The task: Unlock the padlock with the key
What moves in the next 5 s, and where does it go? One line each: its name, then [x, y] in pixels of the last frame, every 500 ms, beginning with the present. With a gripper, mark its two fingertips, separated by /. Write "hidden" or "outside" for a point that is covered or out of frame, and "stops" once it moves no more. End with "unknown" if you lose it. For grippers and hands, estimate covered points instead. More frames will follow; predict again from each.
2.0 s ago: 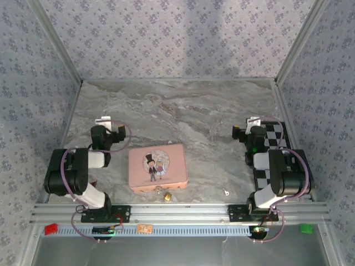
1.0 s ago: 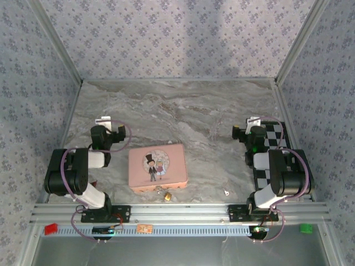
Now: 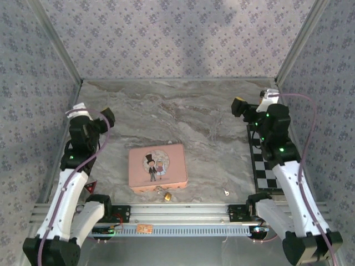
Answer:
robot's left gripper: [85, 119]/[106, 110] [105, 141]/[121, 133] [130, 146]/[149, 146] [125, 144]/[144, 144] stops
robot's right gripper: [238, 99]/[260, 101] [235, 122]/[253, 127] [213, 154]/[233, 156] [216, 177]/[235, 180] [220, 188]/[232, 192] [221, 190]/[230, 193] [217, 187]/[226, 191] [211, 179]/[218, 180] [222, 186]/[227, 189] [222, 187]/[226, 189] [220, 186]/[223, 188]

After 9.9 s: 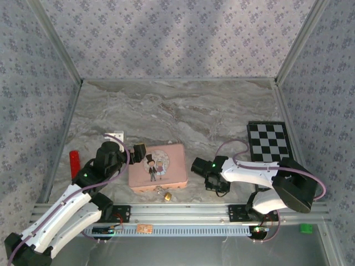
robot's left gripper: [123, 144]/[142, 145] [123, 145]/[142, 145] [123, 145]/[142, 145] [123, 145]/[142, 145] [123, 145]/[142, 145] [123, 145]/[142, 145] [125, 145]/[144, 145] [143, 132]/[157, 134] [147, 129]/[154, 130] [151, 129]/[154, 130] [158, 129]/[159, 131]
robot's right gripper: [216, 188]/[219, 188] [216, 187]/[221, 188] [215, 185]/[220, 186] [214, 186]/[218, 186] [216, 187]/[221, 188] [218, 188]/[219, 188] [210, 173]/[210, 173] [170, 138]/[170, 138] [156, 137]/[156, 137] [158, 136]/[158, 136] [162, 132]/[162, 132]

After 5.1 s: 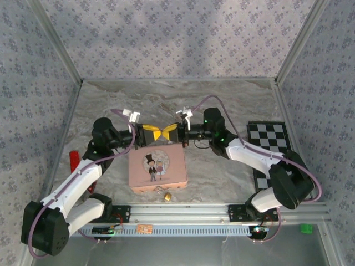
small silver key: [161, 131] [164, 134] hidden hidden hidden hidden hidden [164, 135] [156, 119] [160, 119] [162, 118]
robot's left gripper: [159, 130]/[160, 132] [162, 132]/[163, 135] [163, 135]/[164, 137] [163, 135]/[163, 136] [163, 133]/[163, 135] [163, 134]/[163, 135] [163, 134]/[163, 135] [162, 130]/[162, 130] [153, 118]/[153, 118] [157, 115]/[157, 114] [159, 115]/[159, 115]
robot's right gripper: [163, 133]/[163, 133] [163, 136]/[164, 136] [164, 139]/[164, 139] [164, 141]/[164, 141] [164, 139]/[164, 139] [164, 138]/[164, 138] [164, 138]/[164, 138] [169, 140]/[171, 134] [174, 131]/[178, 125] [171, 117]/[172, 116] [167, 116]/[168, 116]

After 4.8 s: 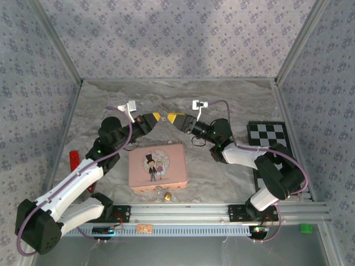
small silver key: [162, 118] [162, 118] [161, 117] [161, 117] [161, 117] [160, 117] [162, 116] [178, 122] [191, 132] [195, 136] [196, 137]
robot's left gripper: [158, 115]/[159, 115] [159, 115]/[159, 115] [159, 115]/[159, 115] [159, 115]/[159, 115] [158, 114]/[158, 114] [157, 114]/[157, 114] [155, 117]/[158, 115] [130, 131]/[145, 125] [133, 166]/[154, 168] [141, 190]/[160, 191] [139, 190]/[157, 187]
robot's right gripper: [169, 115]/[169, 115] [165, 117]/[165, 117] [163, 118]/[163, 118] [162, 118]/[162, 118] [162, 119]/[162, 119] [162, 119]/[162, 119] [163, 119]/[163, 119] [181, 123]/[181, 123] [197, 136]/[197, 136] [198, 138]/[198, 138] [198, 139]/[199, 139]

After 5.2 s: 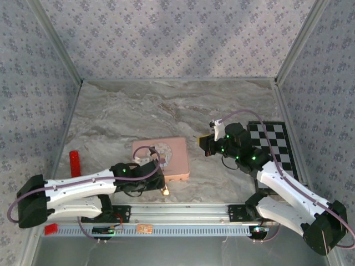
pink tin box with cartoon couple: [161, 160] [167, 144] [173, 130] stops
small brass padlock: [165, 191] [166, 173] [170, 157] [171, 154] hidden hidden hidden hidden hidden hidden hidden
robot's left gripper: [143, 184]/[160, 181] [148, 163]/[165, 162] [154, 146]/[171, 145] [157, 146]/[173, 147] [163, 150]/[176, 152] [166, 151]/[177, 152] [168, 151]/[177, 152] [171, 151]/[178, 152] [172, 152]/[177, 153] [172, 152]/[178, 153] [174, 151]/[178, 151]
robot's right gripper: [198, 139]/[199, 139] [198, 139]/[198, 139] [198, 139]/[198, 139] [197, 140]/[197, 140] [196, 141]/[196, 141] [195, 142]/[195, 142] stops

